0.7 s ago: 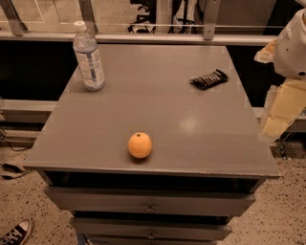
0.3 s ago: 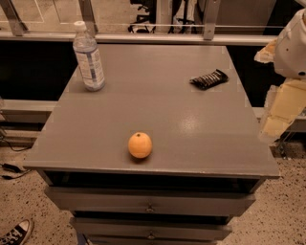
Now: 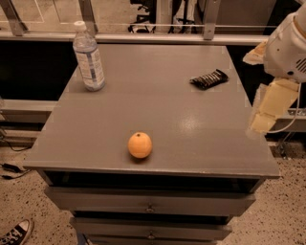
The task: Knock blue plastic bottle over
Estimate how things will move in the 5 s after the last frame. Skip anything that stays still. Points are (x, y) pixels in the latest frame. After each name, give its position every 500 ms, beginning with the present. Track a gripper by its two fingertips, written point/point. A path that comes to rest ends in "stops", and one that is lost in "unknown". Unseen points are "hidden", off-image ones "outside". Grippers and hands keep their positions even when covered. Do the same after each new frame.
clear plastic bottle with blue label: (89, 58) (89, 58) (89, 58) (89, 58) (89, 58) (89, 58) (89, 58) (89, 58) (89, 58) (89, 57) (95, 48)
robot gripper: (252, 134)/(245, 60) (195, 120)/(197, 62) (167, 112)/(173, 61) (152, 106)/(161, 57) (133, 100)/(149, 53) (112, 91)/(132, 48) (98, 86)/(123, 46) (86, 80)/(114, 45) (81, 72)/(102, 48) (78, 66)/(93, 53) (86, 57)/(99, 44)

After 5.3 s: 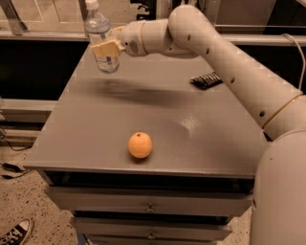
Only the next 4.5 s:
clear plastic bottle with blue label: (101, 39) (109, 37) (119, 52) (127, 74) (131, 87) (134, 95) (135, 96) stops
robot gripper: (93, 49)/(106, 35) (104, 50)/(112, 36) (118, 66)/(121, 48) (131, 87)/(131, 66) (137, 99)/(135, 77) (139, 107)/(136, 82) (144, 110)/(138, 78) (151, 112)/(141, 75) (155, 111)/(148, 73) (170, 109)/(166, 67)

